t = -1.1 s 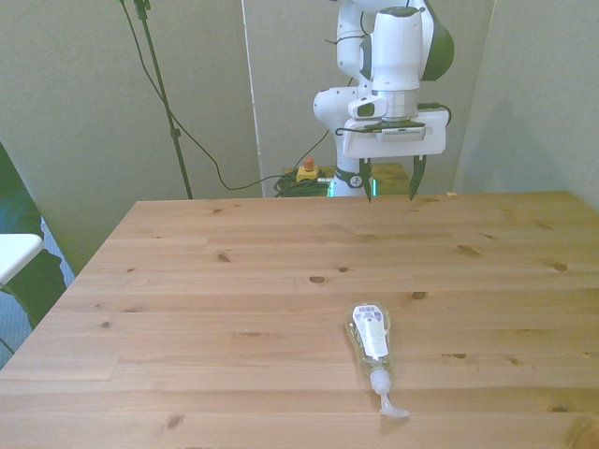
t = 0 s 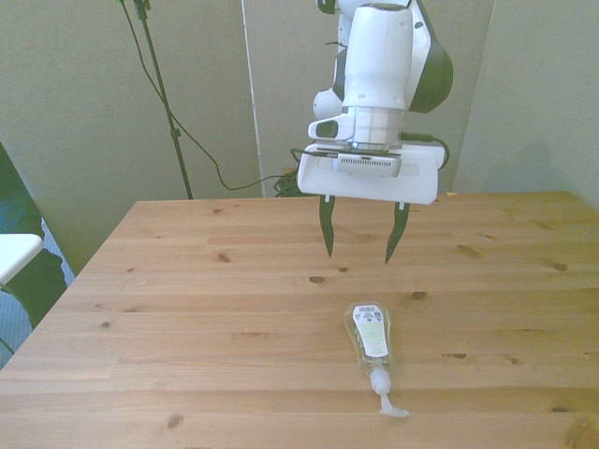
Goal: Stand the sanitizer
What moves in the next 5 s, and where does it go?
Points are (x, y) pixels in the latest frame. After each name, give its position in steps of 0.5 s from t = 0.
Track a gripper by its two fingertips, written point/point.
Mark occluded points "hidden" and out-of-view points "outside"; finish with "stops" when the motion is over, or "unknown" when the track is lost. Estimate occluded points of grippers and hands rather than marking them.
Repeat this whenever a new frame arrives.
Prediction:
clear sanitizer pump bottle: (373, 351) (373, 351) (373, 351) (373, 351) (373, 351) (369, 344) (364, 336) (364, 336) (373, 350) (379, 361) (376, 365)
robot gripper: (330, 257)/(386, 264) (347, 340)/(410, 349) (353, 379)/(417, 390) (352, 385)/(403, 394) (356, 384)/(386, 389) (348, 364)/(373, 370) (336, 339)/(361, 347) (335, 326)/(359, 336) (350, 333)/(373, 345) (361, 339)/(384, 353) (358, 342)/(383, 359)

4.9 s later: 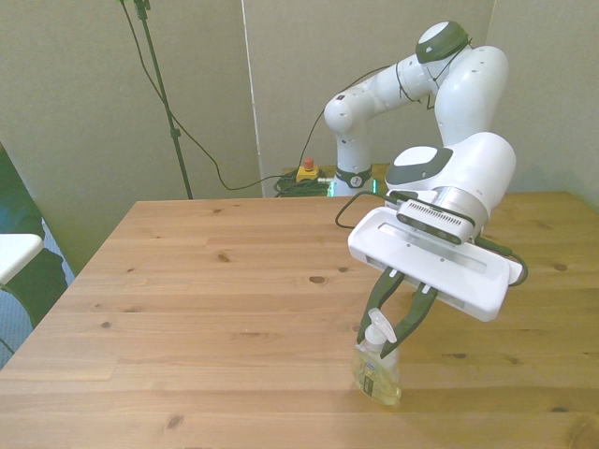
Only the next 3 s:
robot gripper: (358, 343)/(381, 358) (358, 338)/(393, 360) (366, 316)/(425, 343) (372, 274)/(435, 294) (380, 245)/(437, 255) (392, 234)/(443, 238) (403, 222)/(450, 221)

